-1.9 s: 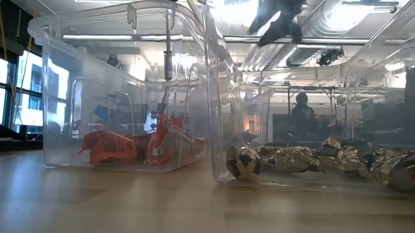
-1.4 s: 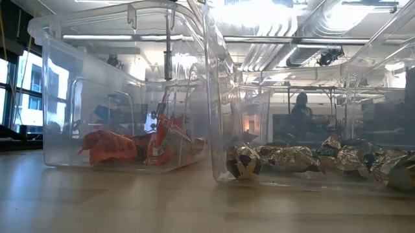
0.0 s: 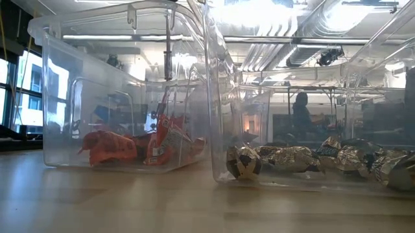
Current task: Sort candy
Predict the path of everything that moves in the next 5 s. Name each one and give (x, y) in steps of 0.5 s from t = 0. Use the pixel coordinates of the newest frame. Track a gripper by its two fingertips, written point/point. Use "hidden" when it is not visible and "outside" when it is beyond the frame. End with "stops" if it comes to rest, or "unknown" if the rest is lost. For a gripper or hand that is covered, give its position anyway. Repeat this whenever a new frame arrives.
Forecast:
clear bin with orange candies: (126, 91) (126, 91) (126, 91) (126, 91) (126, 91) (126, 91) (126, 91) (125, 91) (115, 91) (108, 91) (108, 91)
clear bin with gold candies: (315, 96) (312, 96) (311, 96) (311, 96) (311, 96) (311, 96) (311, 96) (310, 95) (307, 92) (305, 89) (305, 89)
robot's left gripper: outside outside outside outside outside (106, 13)/outside (92, 40)/(91, 27) (63, 103)/(63, 98) (62, 93)/(62, 93) (64, 92)/(64, 92) (72, 81)/(72, 81)
robot's right gripper: outside outside (282, 19)/(282, 19) (229, 52)/(229, 52) (230, 63)/(240, 66) (266, 18)/(268, 26) (397, 10)/(397, 10) (387, 76)/(387, 76) (319, 88)/(319, 88) (284, 61)/(284, 61) (254, 92)/(254, 92)

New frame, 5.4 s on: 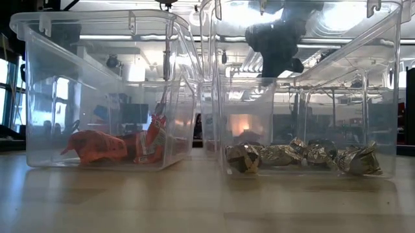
robot's left gripper: (77, 79)/(77, 79) (75, 77)/(75, 77) (77, 75)/(77, 75) (81, 74)/(81, 74) (80, 74)/(80, 74) outside (117, 15)/(117, 15) (114, 50)/(114, 50) stops
robot's right gripper: (262, 86)/(262, 86) (276, 80)/(276, 80) (295, 70)/(295, 70) (285, 100)/(285, 100) (274, 96)/(274, 96) (270, 55)/(270, 55) outside outside (270, 20)/(270, 20) (299, 30)/(299, 30) (313, 38)/(313, 38)

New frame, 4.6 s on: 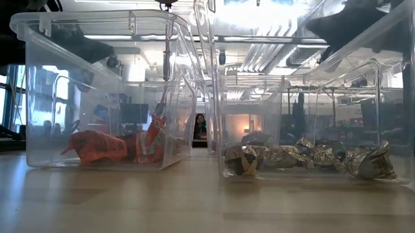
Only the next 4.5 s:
robot's left gripper: (114, 51)/(114, 51) (114, 51)/(114, 51) (114, 51)/(114, 51) (104, 39)/(104, 39) (102, 45)/(102, 45) stops
robot's right gripper: (304, 25)/(304, 25) (314, 37)/(314, 37) (311, 100)/(311, 100) (318, 69)/(318, 69) (318, 54)/(318, 54) (318, 60)/(318, 60) stops

